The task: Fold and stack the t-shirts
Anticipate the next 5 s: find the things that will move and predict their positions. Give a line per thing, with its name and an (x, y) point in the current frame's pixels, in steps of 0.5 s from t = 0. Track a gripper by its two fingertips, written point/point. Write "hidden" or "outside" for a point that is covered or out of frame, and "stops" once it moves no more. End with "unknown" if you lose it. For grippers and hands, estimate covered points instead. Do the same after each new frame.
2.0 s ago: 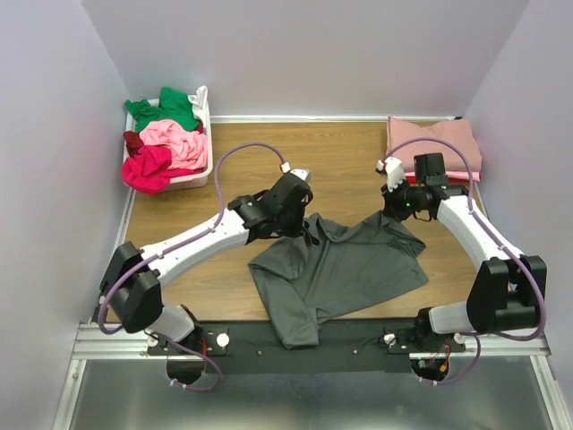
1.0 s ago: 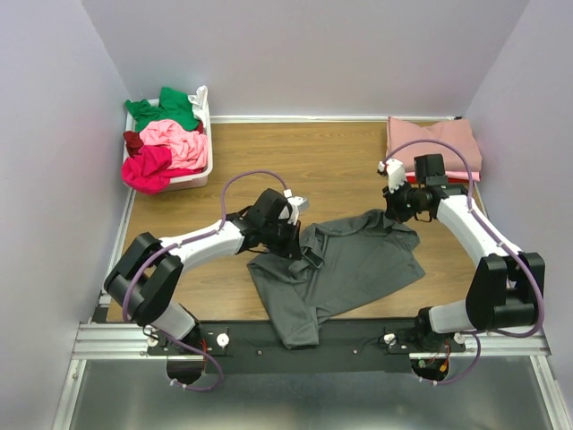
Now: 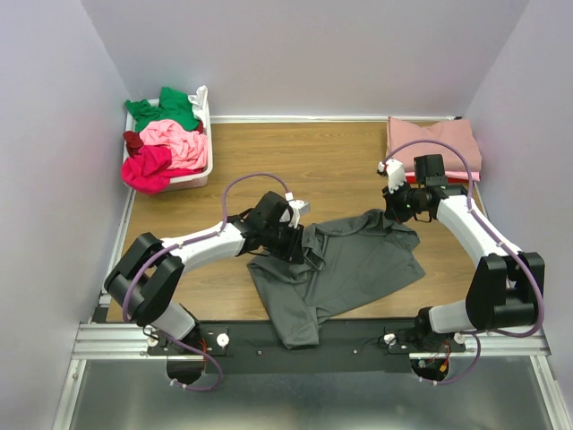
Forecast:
dark grey t-shirt: (333, 271) (333, 271) (333, 269) (333, 238) (299, 161) (350, 181) (333, 231) (316, 244) (315, 234) (311, 217) (303, 190)
robot's left gripper: (298, 260)/(304, 262) (302, 257)/(304, 258) (302, 251)/(302, 251) (269, 186)/(269, 186) (131, 117)/(131, 117) (113, 121)/(113, 121) (237, 144)/(237, 144) (246, 150)/(246, 150) (246, 143)/(246, 143) (221, 128)/(221, 128) (141, 128)/(141, 128)
robot's right gripper: (386, 215)/(386, 215) (386, 216)/(386, 216) (386, 216)/(386, 216) (412, 150)/(412, 150) (479, 88)/(479, 88) (565, 76)/(565, 76) (427, 144)/(427, 144) (380, 175)/(380, 175) (385, 148)/(385, 148) (398, 136)/(398, 136) (490, 77)/(490, 77)

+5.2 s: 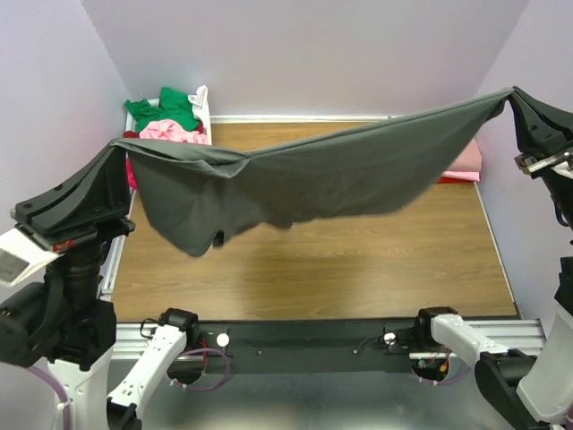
dark grey t-shirt: (300, 181) (313, 230) (319, 256) (316, 239) (306, 209) (288, 170) (303, 222) (313, 244) (306, 215) (290, 155) (297, 184)
robot's left gripper: (122, 131)/(122, 131) (213, 127)/(213, 127) (245, 164)/(245, 164) (239, 143)/(239, 143) (220, 127)/(220, 127) (120, 119)/(120, 119) (204, 111)/(204, 111) (247, 139)/(247, 139) (238, 133)/(238, 133) (184, 117)/(184, 117) (145, 119)/(145, 119)
robot's right gripper: (506, 81)/(506, 81) (421, 119)/(421, 119) (375, 172)/(375, 172) (378, 154)/(378, 154) (392, 125)/(392, 125) (479, 84)/(479, 84) (417, 122)/(417, 122) (374, 165)/(374, 165) (375, 148)/(375, 148) (420, 88)/(420, 88) (474, 88)/(474, 88)

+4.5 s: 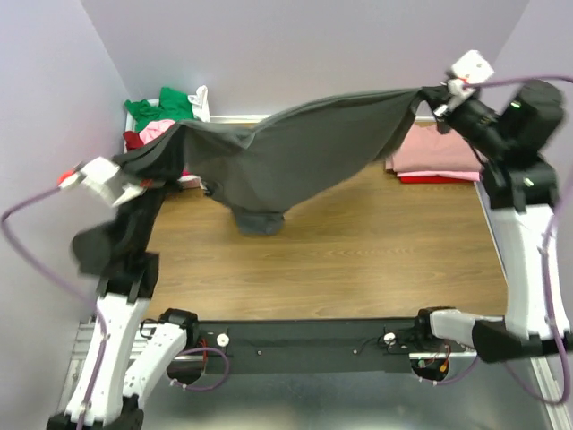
dark grey t-shirt: (290, 155) (297, 184) (305, 213) (308, 226) (305, 216) (302, 207) (304, 212) (318, 264) (310, 234) (311, 228) (311, 228)
robot's left gripper: (183, 117)/(183, 117) (146, 119)/(146, 119) (239, 156)/(239, 156) (237, 142)/(237, 142) (237, 151)/(237, 151) (197, 125)/(197, 125) (84, 176)/(84, 176) (222, 162)/(222, 162) (238, 154)/(238, 154) (236, 158)/(236, 158) (226, 153)/(226, 153)
robot's right gripper: (420, 88)/(420, 88) (474, 88)/(474, 88) (385, 160)/(385, 160) (370, 157)/(370, 157) (373, 152)/(373, 152) (413, 96)/(413, 96) (529, 78)/(529, 78) (388, 142)/(388, 142) (377, 153)/(377, 153) (378, 146)/(378, 146) (377, 146)/(377, 146)

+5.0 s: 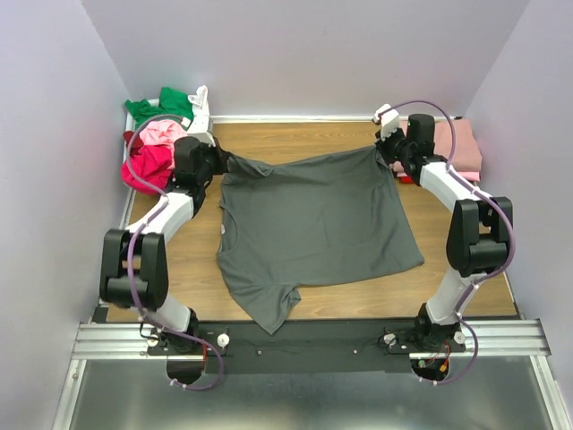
dark grey t-shirt: (311, 228) (306, 224) (301, 219) (275, 176) (306, 228) (312, 242) stops
robot's left gripper: (226, 153)/(226, 153) (211, 149)/(211, 149) (215, 152)/(215, 152) (119, 139)/(119, 139) (160, 116)/(160, 116) (224, 165)/(224, 165) (224, 153)/(224, 153) (224, 158)/(224, 158) (224, 158)/(224, 158) (224, 162)/(224, 162) (238, 178)/(238, 178)
robot's right gripper: (377, 146)/(377, 146) (372, 139)/(372, 139) (373, 145)/(373, 145) (449, 67)/(449, 67) (420, 78)/(420, 78) (353, 165)/(353, 165) (354, 151)/(354, 151) (356, 141)/(356, 141) (361, 149)/(361, 149) (360, 146)/(360, 146) (368, 158)/(368, 158)

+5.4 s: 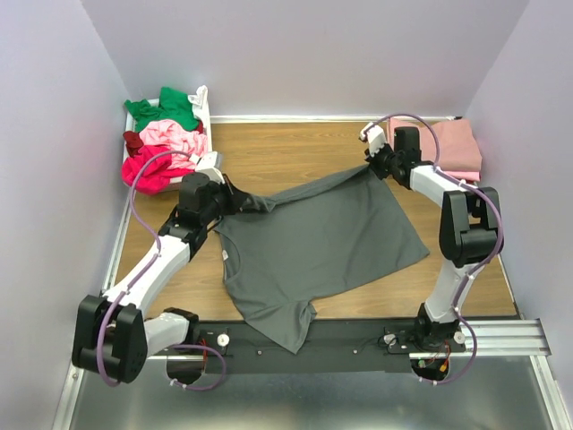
dark grey t-shirt: (313, 250) (314, 251) (314, 251) (314, 251) (314, 251) (314, 251) (314, 251) (314, 251) (308, 250) (297, 247) (296, 247)
robot's left gripper: (246, 194)/(246, 194) (244, 205)/(244, 205) (243, 209)/(243, 209) (244, 214)/(244, 214) (246, 230)/(247, 229) (223, 229)/(246, 216) (198, 226)/(210, 214) (207, 232)/(216, 223) (213, 228)/(213, 228) (203, 218)/(203, 218) (192, 215)/(202, 207)
robot's right gripper: (371, 165)/(371, 165) (374, 170)/(374, 170) (375, 178)/(375, 178) (376, 189)/(392, 171) (370, 192)/(387, 175) (369, 195)/(386, 177) (369, 200)/(386, 183) (369, 201)/(386, 184) stops

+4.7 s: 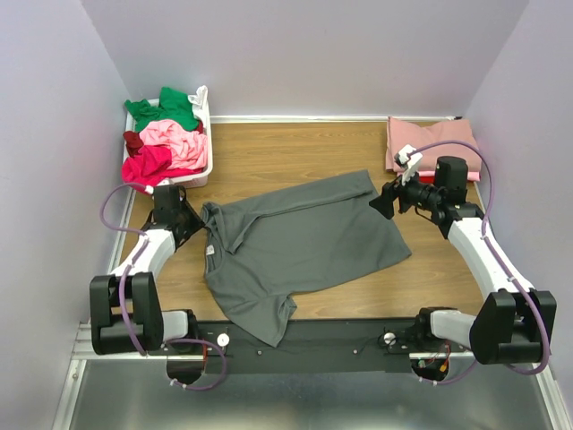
robot's left gripper: (196, 227)/(203, 221) (199, 215)/(208, 209) (206, 210)/(210, 208) (199, 218)/(199, 218) (188, 223)/(196, 216) (183, 197)/(199, 190) (187, 194)/(203, 190) stops
robot's right gripper: (370, 202)/(387, 186) (370, 204)/(386, 188) (369, 205)/(386, 189) (369, 205)/(386, 189) (369, 206)/(386, 190) (319, 230)/(323, 214) (253, 233)/(260, 232) (241, 229)/(247, 230) (242, 231)/(248, 230) (240, 233)/(244, 232) (246, 234)/(246, 234)

